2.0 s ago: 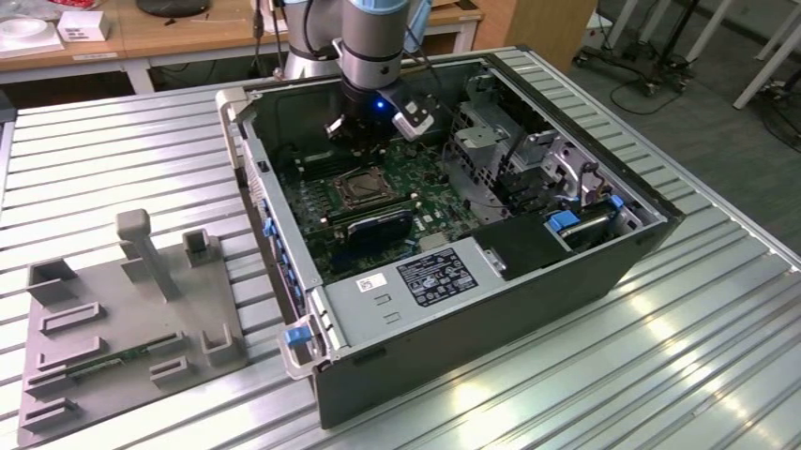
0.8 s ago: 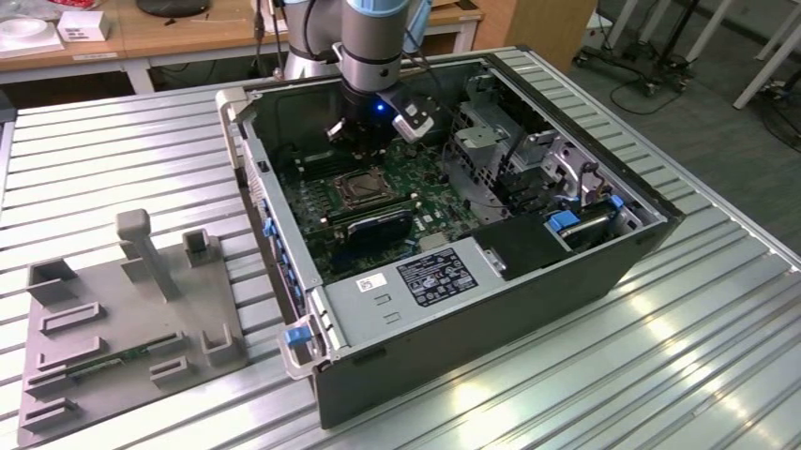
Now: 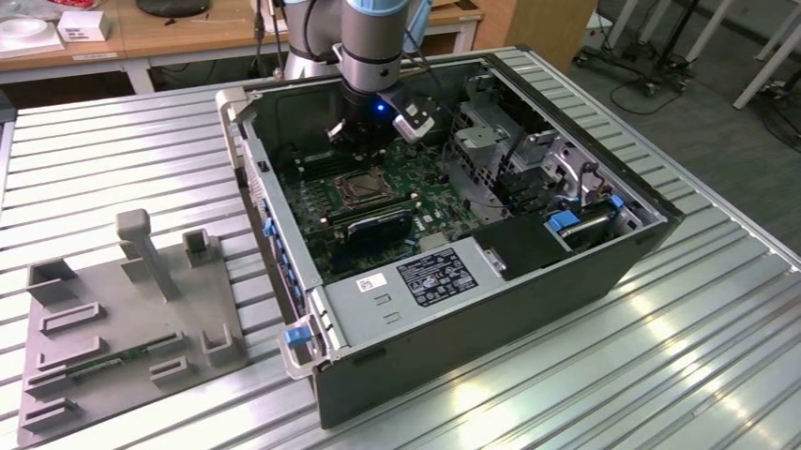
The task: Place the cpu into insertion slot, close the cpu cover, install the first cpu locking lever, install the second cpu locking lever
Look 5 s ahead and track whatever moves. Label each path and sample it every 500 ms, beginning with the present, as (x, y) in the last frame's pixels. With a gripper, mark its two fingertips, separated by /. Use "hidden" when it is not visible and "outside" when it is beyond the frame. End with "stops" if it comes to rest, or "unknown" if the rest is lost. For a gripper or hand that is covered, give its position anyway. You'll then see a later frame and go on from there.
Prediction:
gripper: (365, 168)/(364, 168) (365, 167)/(365, 167) (365, 164)/(365, 164) (365, 160)/(365, 160) (365, 159)/(365, 159) (362, 160)/(362, 160) (358, 161)/(358, 161) (355, 162)/(355, 162) stops

